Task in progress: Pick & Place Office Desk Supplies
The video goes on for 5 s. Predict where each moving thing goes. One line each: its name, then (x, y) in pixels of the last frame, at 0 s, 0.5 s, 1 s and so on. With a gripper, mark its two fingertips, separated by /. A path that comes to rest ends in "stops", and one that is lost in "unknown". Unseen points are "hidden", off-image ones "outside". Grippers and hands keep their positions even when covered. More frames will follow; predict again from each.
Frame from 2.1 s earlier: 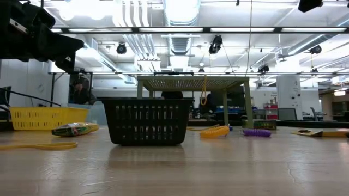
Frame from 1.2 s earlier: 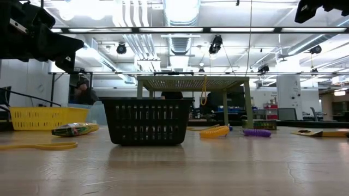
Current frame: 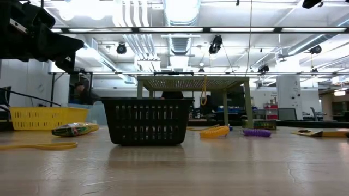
robot's right gripper: outside outside (255, 5)/(255, 6) (251, 1)/(251, 2) (240, 9)/(240, 10) (230, 24)/(230, 25) (213, 58)/(214, 58) (206, 74)/(207, 74) (206, 75)/(207, 75) (211, 69)/(211, 70) (232, 74)/(234, 73)

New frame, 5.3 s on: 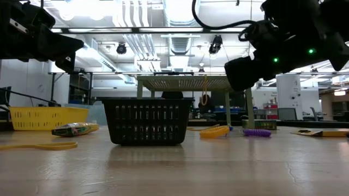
robot's right gripper: (235, 75)/(237, 75) (221, 86)/(229, 86) (214, 90)/(222, 89) (206, 97)/(217, 94) (208, 92)/(218, 88) (198, 89)/(206, 85) (201, 93)/(210, 92) (197, 97)/(207, 95) (193, 95)/(201, 94) (195, 94)/(196, 94) (194, 85)/(194, 85)

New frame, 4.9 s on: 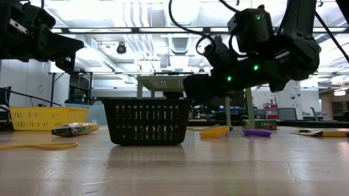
yellow rubber band: hidden (203, 51) (201, 26) (202, 31) (173, 45) (144, 59) (154, 83) hidden (143, 112) (147, 123) (150, 134)
black plastic basket: (147, 121) (147, 121) (147, 121) (147, 121) (147, 121) (147, 121) (147, 121) (155, 117) (152, 121) stops
robot's right gripper: (195, 90)/(195, 90) (195, 47)/(195, 47) (199, 9)/(199, 9) (202, 12)/(202, 12) (177, 22)/(177, 22) (141, 46)/(141, 46) (158, 76)/(158, 76) (163, 119)/(163, 119) (152, 106)/(152, 106) (147, 102)/(150, 104) (144, 70)/(149, 74)

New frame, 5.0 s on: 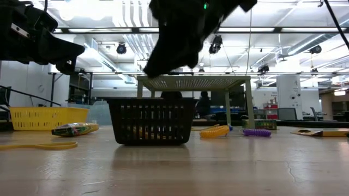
robot's right gripper: (144, 70)/(149, 74) outside (160, 20)/(161, 22) (163, 56)/(165, 56) (173, 68)/(174, 68) (170, 75)/(170, 75) (168, 74)/(168, 74) stops

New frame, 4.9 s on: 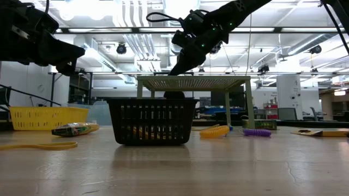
robot's right gripper: (168, 77)/(167, 77) (169, 79)/(169, 79) (169, 80)/(169, 80) (166, 74)/(166, 74) (166, 73)/(166, 73) (165, 71)/(165, 71) (163, 70)/(163, 69) (160, 67)/(160, 67) (159, 79)/(159, 79) (159, 81)/(159, 81) (159, 82)/(159, 82)

